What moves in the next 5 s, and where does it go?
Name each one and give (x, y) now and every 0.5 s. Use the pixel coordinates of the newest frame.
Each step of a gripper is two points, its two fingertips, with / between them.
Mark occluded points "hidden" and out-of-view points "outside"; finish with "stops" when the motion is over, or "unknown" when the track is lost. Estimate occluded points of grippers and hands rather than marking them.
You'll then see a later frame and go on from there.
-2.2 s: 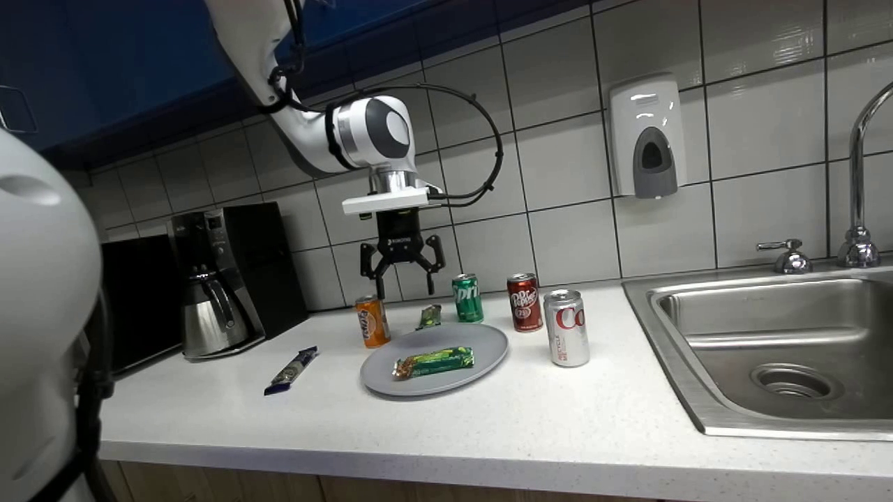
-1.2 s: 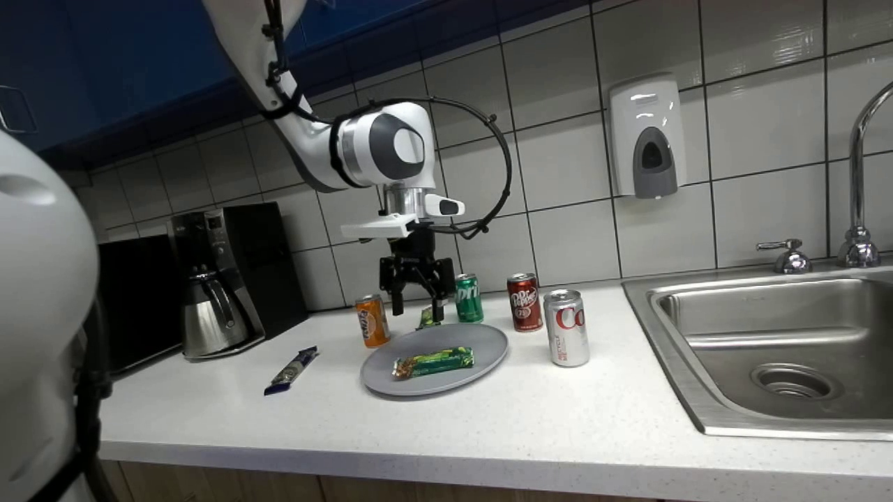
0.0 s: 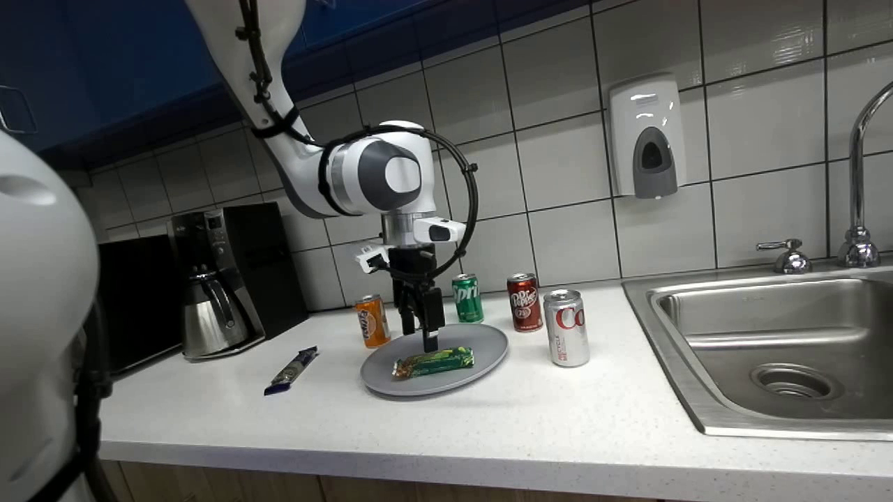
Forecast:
green wrapped granola bar: (434, 363) (434, 363) (434, 363) (434, 363) (434, 363) (434, 362) (433, 361) (426, 352) (415, 346) (423, 352) (452, 365)
gripper: (431, 350)/(408, 335) (439, 358)/(420, 343) (445, 360)/(426, 347) (449, 363)/(429, 350) (451, 361)/(431, 349) (449, 364)/(433, 355) (446, 364)/(437, 359) (440, 355)/(431, 350) (429, 349)/(420, 344) (436, 354)/(427, 347) (479, 371)/(468, 362)

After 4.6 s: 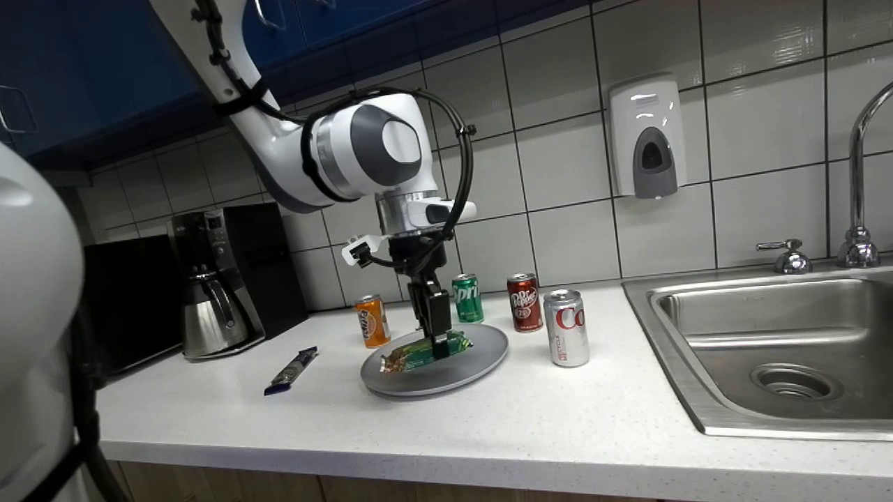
green wrapped granola bar: (426, 353) (458, 368) (491, 382) (523, 397) (533, 410) stops
gripper: (443, 356)/(434, 349) (488, 373)/(477, 365) (522, 383)/(508, 373) (544, 401)/(527, 390) (559, 409)/(530, 391) (563, 397)/(522, 373) (554, 370)/(513, 348) (554, 349)/(513, 329) (559, 324)/(515, 307) (561, 313)/(516, 301) (561, 307)/(517, 297)

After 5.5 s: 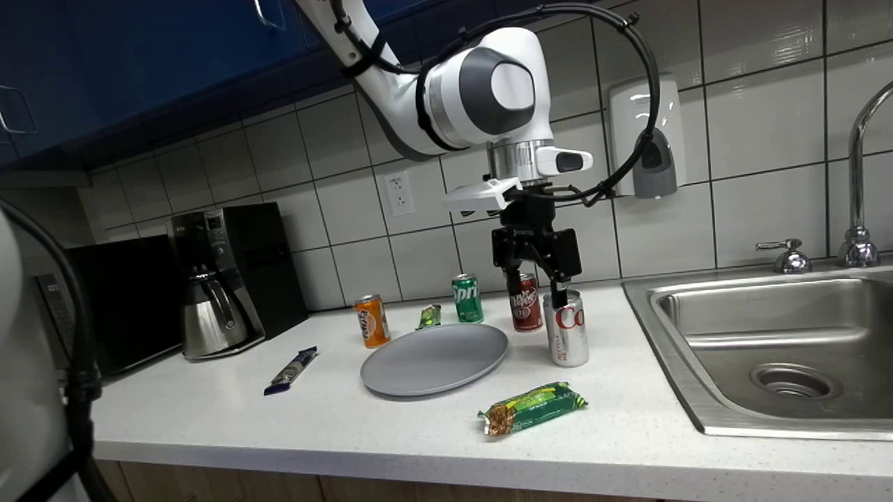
silver Diet Coke can: (567, 328) (567, 328) (567, 328) (567, 328) (564, 328) (565, 328) (559, 325) (549, 321) (528, 319) (505, 317) (483, 317)
gripper: (561, 307)/(517, 297) (567, 310)/(524, 300) (569, 320)/(527, 310) (582, 320)/(540, 311) (587, 325)/(551, 317) (586, 326)/(558, 320) (587, 326)/(559, 320) (573, 318)/(545, 313) (550, 314)/(523, 312) (524, 311)/(498, 311) (500, 310)/(474, 310)

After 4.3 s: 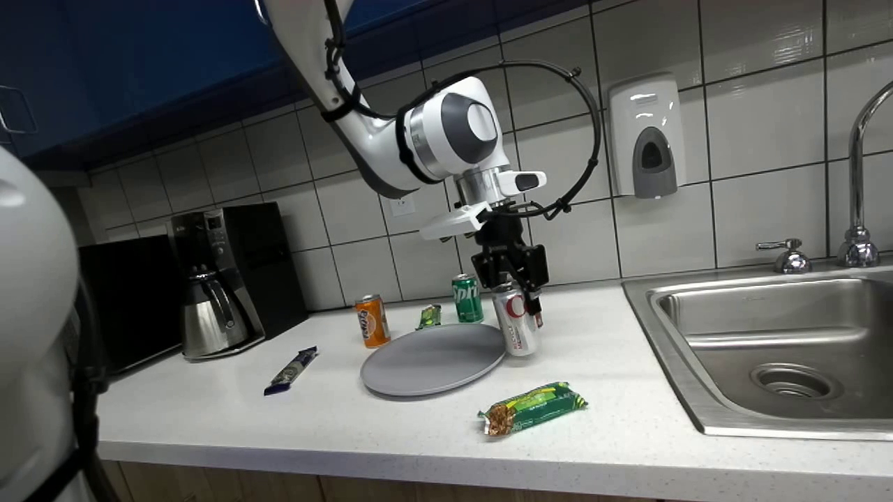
silver Diet Coke can: (515, 319) (493, 315) (473, 319) (466, 328) (460, 336) stops
gripper: (536, 314)/(509, 312) (512, 309)/(486, 309) (490, 313)/(465, 313) (483, 321)/(458, 320) (479, 329)/(454, 328) (483, 324)/(447, 321) (490, 314)/(452, 312) (509, 302)/(470, 300) (529, 296)/(489, 296) (541, 292)/(501, 294) (537, 293)/(498, 293)

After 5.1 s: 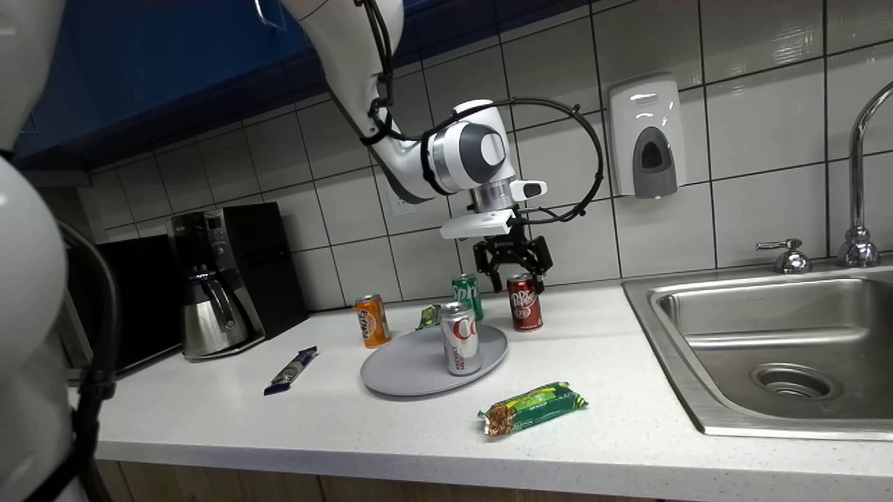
dark red Dr Pepper can: (525, 303) (525, 303) (524, 303) (516, 301) (503, 299) (491, 296) (475, 298) (455, 306) (438, 314) (424, 322) (409, 331)
gripper: (540, 292)/(500, 292) (544, 293)/(504, 293) (538, 298)/(512, 298) (538, 297)/(512, 298) (527, 294)/(501, 294) (508, 291)/(482, 291) (490, 291)/(463, 292) (471, 300)/(444, 301) (455, 308)/(428, 309) (439, 314)/(412, 316) (425, 321)/(396, 323)

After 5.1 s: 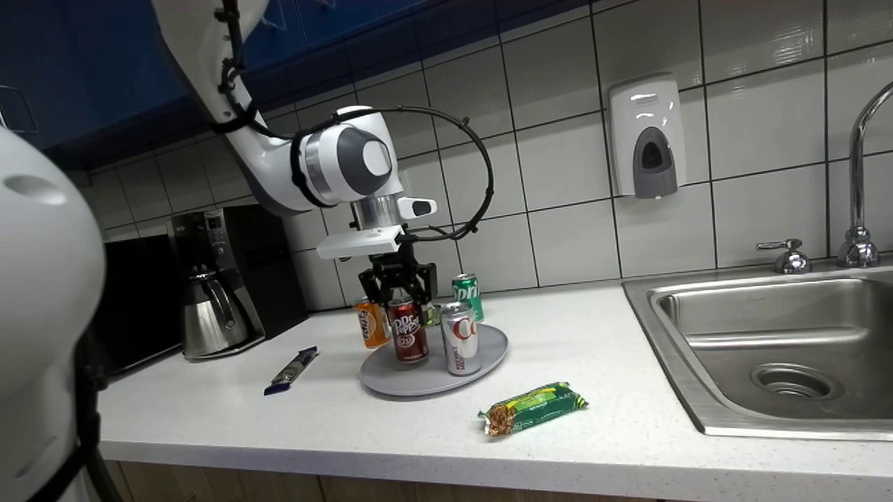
gripper: (424, 322)/(395, 323) (419, 329)/(390, 330) (419, 334)/(389, 334) (426, 327)/(382, 328) (436, 310)/(392, 311) (445, 298)/(402, 301) (449, 299)/(406, 302) (466, 293)/(423, 298) (477, 292)/(435, 297) (484, 290)/(443, 296) (479, 285)/(440, 290)

